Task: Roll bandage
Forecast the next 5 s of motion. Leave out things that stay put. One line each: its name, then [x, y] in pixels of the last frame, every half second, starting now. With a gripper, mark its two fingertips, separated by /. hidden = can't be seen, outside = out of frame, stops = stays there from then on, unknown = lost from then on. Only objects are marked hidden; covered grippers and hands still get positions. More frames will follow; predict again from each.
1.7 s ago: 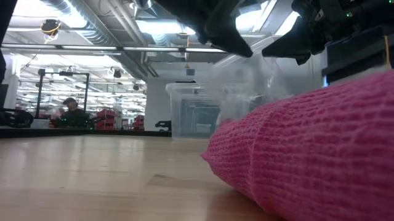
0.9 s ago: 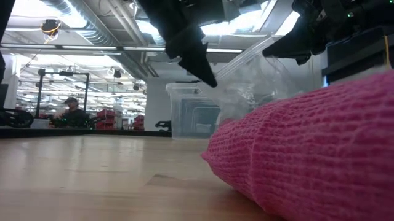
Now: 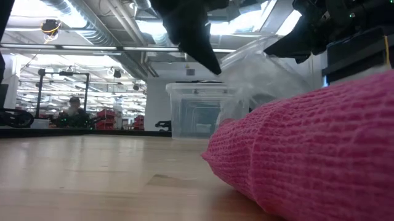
clear zip bag: [260, 89] [256, 89] [253, 90] [249, 92] [248, 92] [248, 91] [249, 90] [245, 89] [232, 88] [224, 88] [220, 92]
robot's left gripper: [218, 73]/[218, 73] [211, 78]/[211, 78] [209, 74]/[209, 75] [243, 39]/[248, 35] [241, 54]/[247, 52] [239, 63]/[244, 63] [227, 83]/[229, 85] [213, 69]/[213, 69] [205, 69]/[205, 69] [208, 67]/[208, 67] [210, 63]/[210, 63]
robot's right gripper: [264, 47]/[264, 47] [265, 49]/[265, 50] [266, 52]/[265, 52] [262, 57]/[262, 58] [262, 57]/[262, 57] [261, 51]/[261, 52] [261, 47]/[261, 47] [263, 38]/[262, 40] [238, 19]/[232, 13] [222, 58]/[219, 49] [224, 65]/[219, 57]

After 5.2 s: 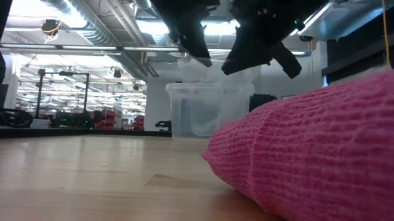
pink bandage roll: [317, 150] [317, 150] [317, 150] [317, 150] [317, 150] [317, 150] [317, 150] [317, 150] [329, 153] [371, 146] [392, 141]
clear zip bag: [217, 94] [209, 95] [212, 112] [228, 117] [231, 115] [231, 108] [232, 110] [233, 113] stops
robot's left gripper: [209, 64]/[209, 64] [205, 61]/[205, 61] [212, 91]/[212, 91] [229, 93]/[229, 93] stops
robot's right gripper: [225, 67]/[223, 64] [221, 68]/[221, 68] [222, 115]/[222, 115] [216, 112]/[216, 112] [212, 106]/[210, 105] [264, 51]/[243, 57] outside/[260, 1] [271, 43]/[252, 87] [290, 100]/[260, 128] outside/[381, 75] outside

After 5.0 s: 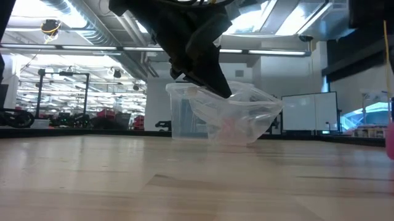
pink bandage roll: [392, 141] [393, 144] hidden hidden [379, 5] hidden hidden hidden [336, 2] [329, 16] [309, 32]
clear zip bag: [235, 113] [235, 113] [235, 113] [244, 107] [285, 78] [315, 55] [303, 37] [305, 38] [299, 36] [293, 57] [276, 70]
robot's left gripper: [228, 96]/[228, 96] [228, 96]/[228, 96] [228, 96]/[228, 96] [229, 96]/[229, 95] [263, 43]/[263, 43] outside outside outside outside outside outside
robot's right gripper: outside outside outside outside outside outside outside outside outside outside/[293, 3] [292, 11]/[284, 40]

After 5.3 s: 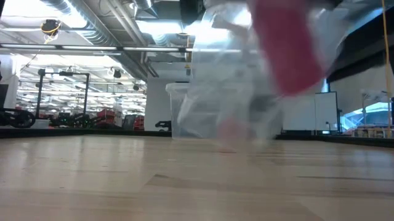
pink bandage roll: [286, 43] [271, 54] [252, 49] [246, 39] [288, 46] [278, 48] [254, 60] [294, 53] [283, 64] [239, 68] [227, 75]
clear zip bag: [259, 71] [254, 74] [249, 56] [250, 39] [272, 66] [267, 64] [252, 56] [284, 62] [275, 61] [241, 59] [232, 64]
robot's left gripper: outside [246, 24]/[246, 24] [255, 13]/[255, 13] [260, 4]/[260, 3] [265, 3]/[265, 3] [267, 0]/outside outside outside outside outside outside
robot's right gripper: outside/[279, 10] outside [250, 32]/[250, 33] [248, 4]/[249, 5] outside outside [250, 8]/[250, 8] outside outside outside [275, 38]/[274, 38]

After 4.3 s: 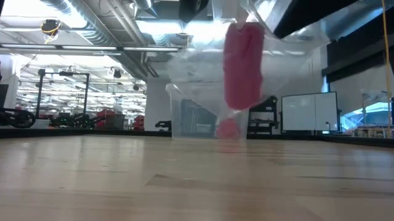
pink bandage roll: [244, 66] [232, 72] [220, 78] [222, 86] [267, 99] [283, 108] [256, 114] [276, 113] [255, 117] [299, 119] [345, 123]
clear zip bag: [245, 56] [236, 62] [226, 68] [229, 71] [274, 68] [288, 68] [271, 69] [286, 69] [273, 73] [300, 77] [324, 85]
robot's right gripper: [281, 26]/[280, 26] [295, 15]/[294, 15] [249, 20]/[249, 21] [211, 60]/[211, 59] outside outside outside outside outside outside outside

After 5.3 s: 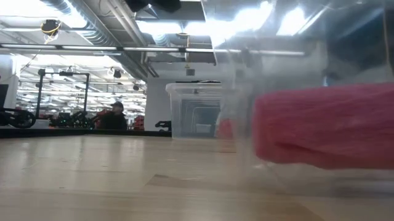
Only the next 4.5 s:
pink bandage roll: [340, 126] [338, 127] [336, 127] [326, 146] [322, 145] [320, 145] [319, 145] [317, 144] [322, 145] [323, 146]
clear zip bag: [320, 87] [320, 87] [320, 87] [311, 92] [306, 92] stops
robot's left gripper: [177, 10]/outside [203, 17]/outside [207, 17]/outside [209, 11]/[209, 11] [206, 2]/[206, 2] outside outside outside outside outside

